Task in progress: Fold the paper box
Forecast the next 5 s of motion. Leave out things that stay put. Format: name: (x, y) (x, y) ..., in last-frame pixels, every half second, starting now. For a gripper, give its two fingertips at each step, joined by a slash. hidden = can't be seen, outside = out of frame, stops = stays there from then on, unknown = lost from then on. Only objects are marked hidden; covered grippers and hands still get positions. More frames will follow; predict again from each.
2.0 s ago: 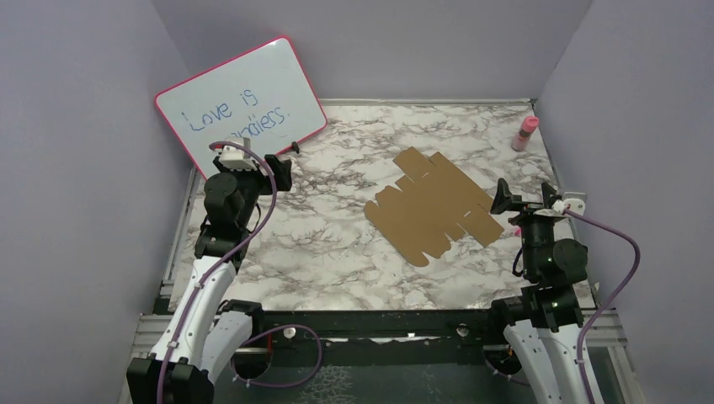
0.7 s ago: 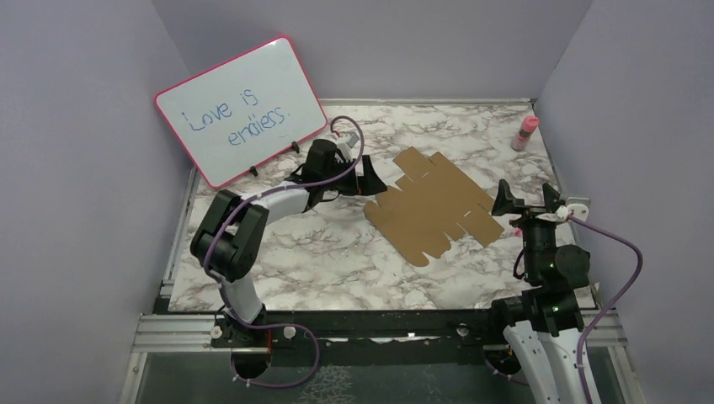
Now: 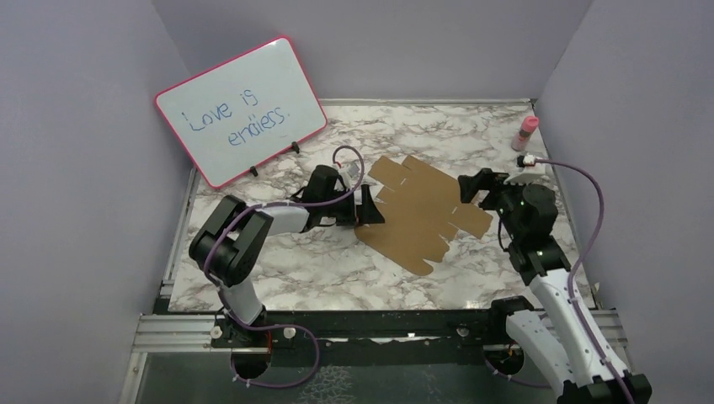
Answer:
flat brown cardboard box blank: (418, 214) (404, 219) (404, 219) (403, 220) (400, 224) (397, 230) stops
robot's left gripper: (364, 222)/(384, 220) (339, 215)/(363, 215) (363, 169)/(386, 168) (359, 185)/(382, 184) (344, 210)/(368, 209) (329, 190)/(352, 183) (338, 187)/(357, 179) (353, 183)/(370, 176) (355, 185)/(373, 179) (361, 182)/(380, 177) (351, 186)/(365, 181)
robot's right gripper: (461, 176)/(492, 178) (426, 192)/(449, 197) (420, 192)/(442, 197) (413, 194)/(432, 199) (398, 201)/(416, 203) (401, 170)/(423, 175) (397, 179)/(416, 184) (393, 183)/(411, 188) stops

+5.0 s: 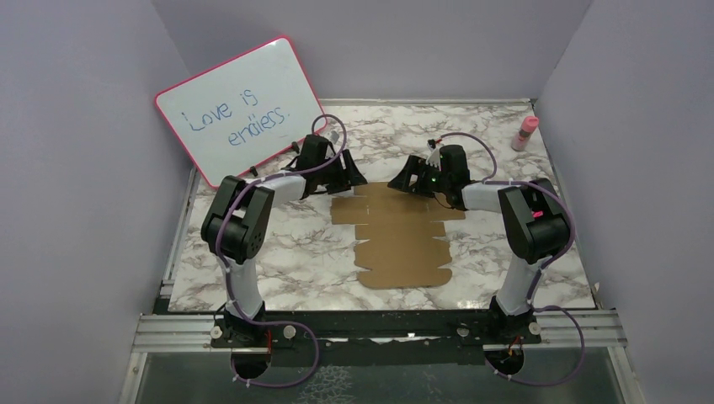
robot's left gripper: (351, 186)/(365, 181) (352, 190)/(362, 186) (355, 190)/(363, 186) (362, 188)/(370, 185) (373, 184)/(381, 181) (373, 186)/(382, 183) (356, 183)/(365, 179) (360, 189)/(365, 186) (367, 190)/(368, 190) (370, 185)/(370, 185) (364, 185)/(369, 185)

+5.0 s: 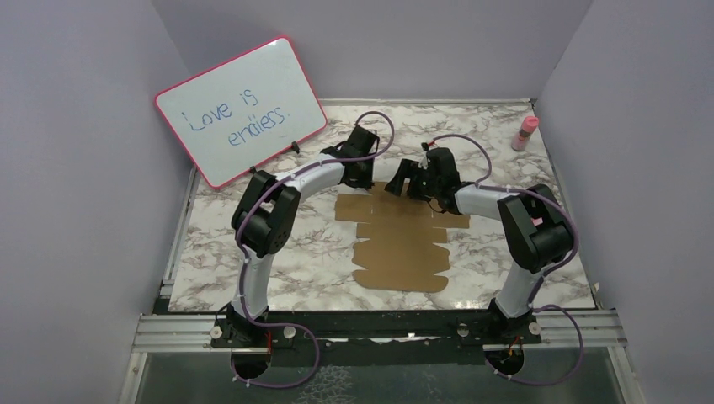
robot's left gripper: (365, 185)/(369, 185) (351, 184)/(368, 185) (381, 179)/(399, 180) (383, 187)/(401, 188) (378, 192)/(397, 193) (376, 191)/(394, 193) (378, 191)/(396, 193) (376, 186)/(396, 189) (339, 194)/(360, 192) (315, 203)/(337, 197) (321, 210)/(341, 203)
robot's right gripper: (387, 188)/(406, 192) (399, 177)/(421, 181) (434, 179)/(454, 189) (427, 183)/(445, 192) (424, 186)/(438, 194) (419, 185)/(434, 192) (403, 187)/(420, 192) (408, 179)/(427, 183) (396, 198)/(413, 200) (387, 208)/(403, 210) (386, 210)/(401, 211)

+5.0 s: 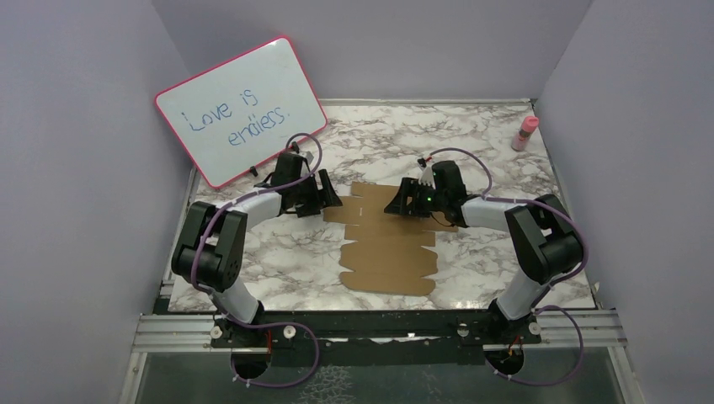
robot's left gripper: (321, 210)/(341, 203) (325, 209)/(342, 202) (330, 210)/(346, 203) (342, 206)/(360, 202) (343, 202)/(359, 201) (352, 203)/(355, 203) (354, 203)/(354, 204) (350, 206)/(350, 206) (345, 203)/(352, 207) (319, 201)/(343, 206) (322, 231)/(346, 228)

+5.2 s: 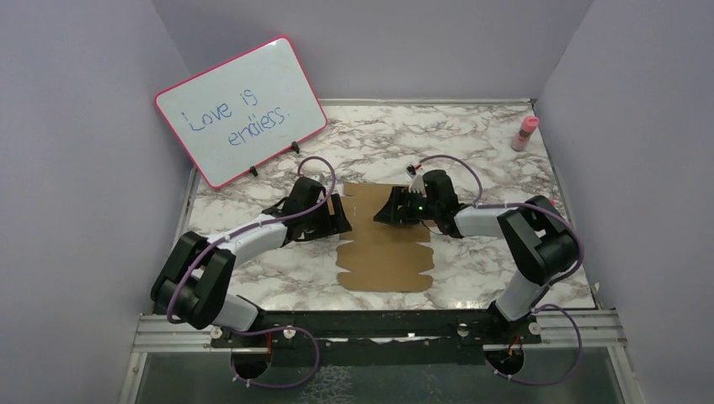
robot's left gripper: (329, 233)/(351, 228) (334, 229)/(355, 223) (337, 228)/(354, 223) (340, 224)/(357, 219) (351, 222)/(367, 218) (333, 224)/(351, 218) (334, 229)/(351, 223) (342, 225)/(356, 220) (350, 228)/(365, 224) (340, 204)/(358, 202) (353, 204)/(371, 204)
robot's right gripper: (375, 218)/(390, 218) (368, 216)/(383, 216) (367, 215)/(382, 214) (366, 214)/(381, 214) (366, 215)/(380, 215) (365, 215)/(380, 215) (365, 215)/(380, 215) (365, 215)/(379, 215) (364, 216)/(379, 215) (369, 199)/(388, 198) (412, 183)/(435, 187)

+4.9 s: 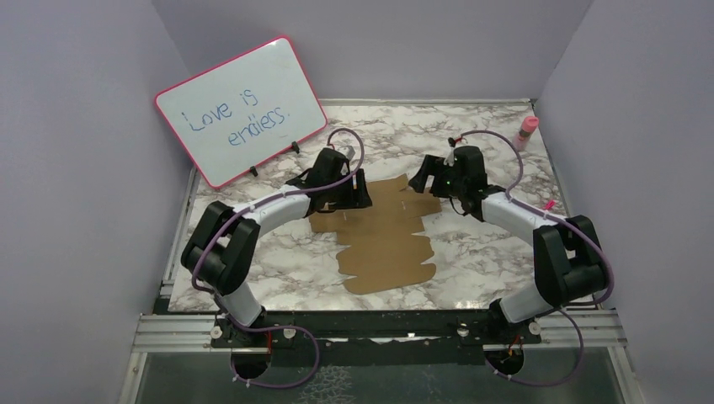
robot's left gripper: (352, 204)/(371, 203) (355, 210)/(373, 210) (356, 210)/(374, 210) (356, 210)/(374, 210) (356, 209)/(374, 210) (356, 209)/(374, 210) (357, 209)/(375, 209) (357, 209)/(375, 209) (357, 209)/(375, 209) (364, 211)/(384, 214) (362, 223)/(381, 226)
robot's right gripper: (411, 182)/(433, 186) (424, 188)/(447, 195) (421, 192)/(442, 198) (418, 191)/(436, 197) (411, 191)/(427, 196) (397, 193)/(412, 196) (385, 201)/(400, 203) (394, 189)/(414, 190) (413, 208)/(437, 210) (407, 227)/(429, 231) (405, 225)/(425, 229)

